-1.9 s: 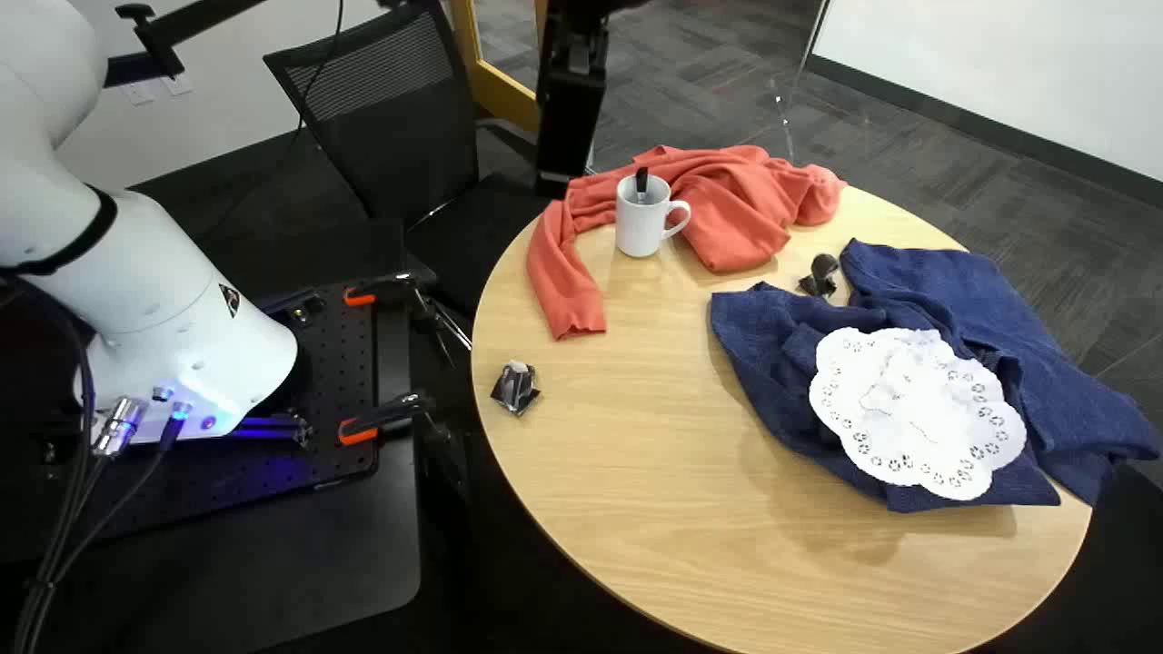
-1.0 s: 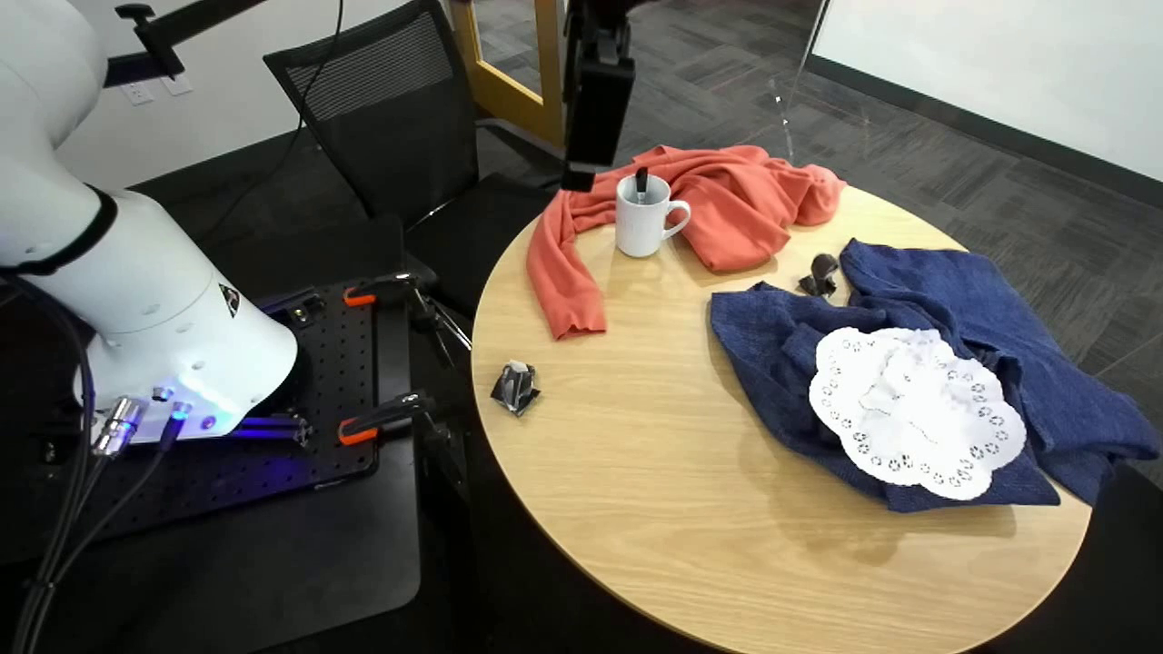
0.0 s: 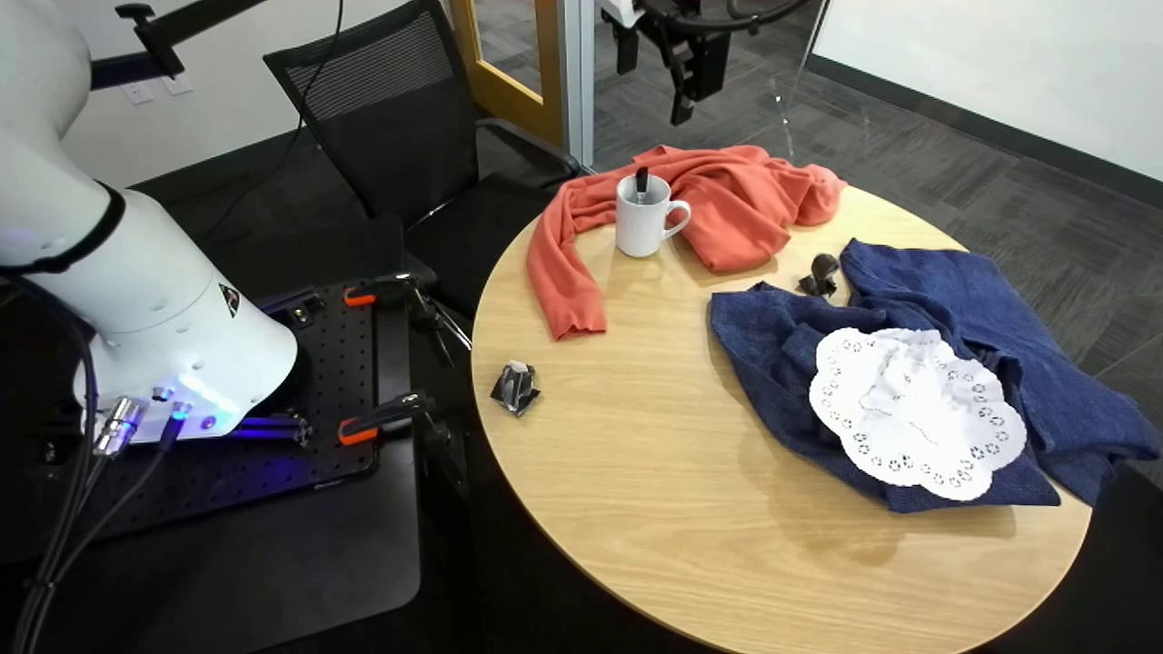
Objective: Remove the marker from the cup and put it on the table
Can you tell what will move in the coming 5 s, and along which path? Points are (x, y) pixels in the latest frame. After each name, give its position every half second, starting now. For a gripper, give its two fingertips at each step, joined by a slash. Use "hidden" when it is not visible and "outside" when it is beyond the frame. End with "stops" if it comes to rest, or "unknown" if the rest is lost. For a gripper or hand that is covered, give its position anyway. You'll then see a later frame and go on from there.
gripper: (682, 118)/(630, 73) (668, 106)/(613, 67) (690, 108)/(632, 74) (691, 119)/(632, 97) (658, 127)/(602, 109) (658, 140)/(605, 129) (656, 144)/(604, 133) (645, 165)/(593, 155) (651, 167)/(601, 159) (650, 168)/(615, 163) (653, 176)/(620, 171)

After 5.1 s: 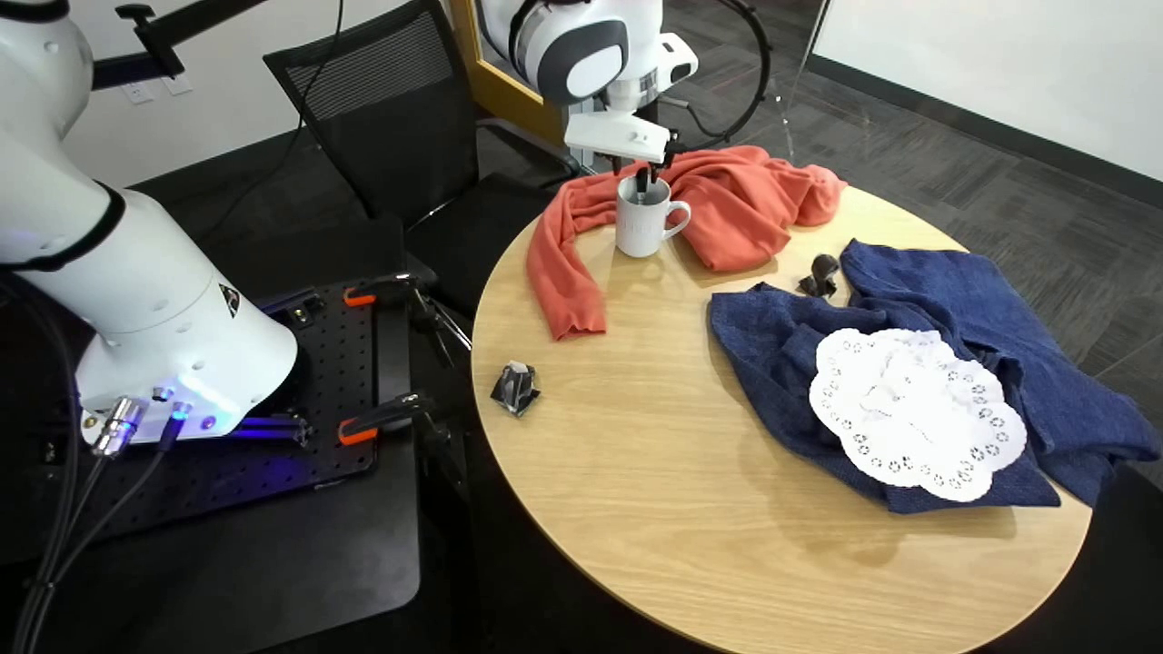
black and gray marker: (640, 205) (640, 205) (640, 205) (645, 203) (655, 178) (660, 167) (661, 189) (650, 220) (615, 269) (599, 312) (591, 337)
gripper: (654, 177)/(620, 172) (656, 178)/(626, 173) (654, 179)/(633, 175) (652, 178)/(641, 177) (664, 150)/(653, 149) (666, 97)/(654, 96) (682, 96)/(668, 95) (662, 185)/(650, 181) (630, 231)/(620, 226) (615, 275)/(606, 269) (609, 305)/(601, 298)

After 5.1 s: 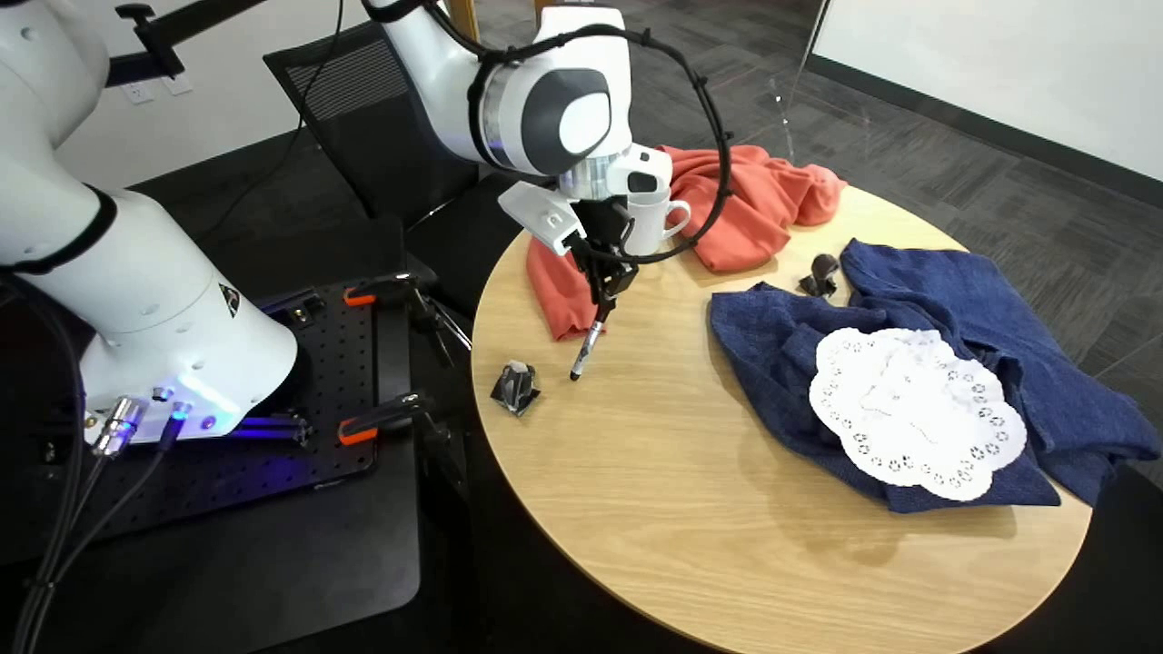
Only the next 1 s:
gripper: (609, 307)/(601, 300) (628, 309)/(602, 289) (641, 298)/(604, 273)

